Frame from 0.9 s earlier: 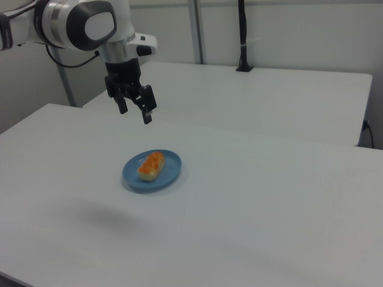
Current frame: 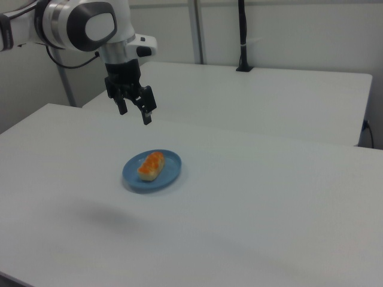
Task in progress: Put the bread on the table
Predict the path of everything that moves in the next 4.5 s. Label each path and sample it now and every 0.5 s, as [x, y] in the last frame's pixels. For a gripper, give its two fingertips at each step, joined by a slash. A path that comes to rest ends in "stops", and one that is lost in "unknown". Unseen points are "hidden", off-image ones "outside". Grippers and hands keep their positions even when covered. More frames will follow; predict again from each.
orange-topped bread roll: [151, 166] [151, 166] [151, 166] [151, 166] [147, 170] [137, 180] [126, 191] [117, 200] [118, 206] [119, 212]
gripper: [148, 122]/[126, 114] [144, 127]/[122, 119] [143, 146]/[123, 140] [159, 159]/[139, 155] [162, 169]/[145, 166] [155, 152]/[150, 151] [133, 168]/[125, 167] [129, 208]/[117, 205] [133, 201]/[112, 195] [136, 143]/[113, 137]

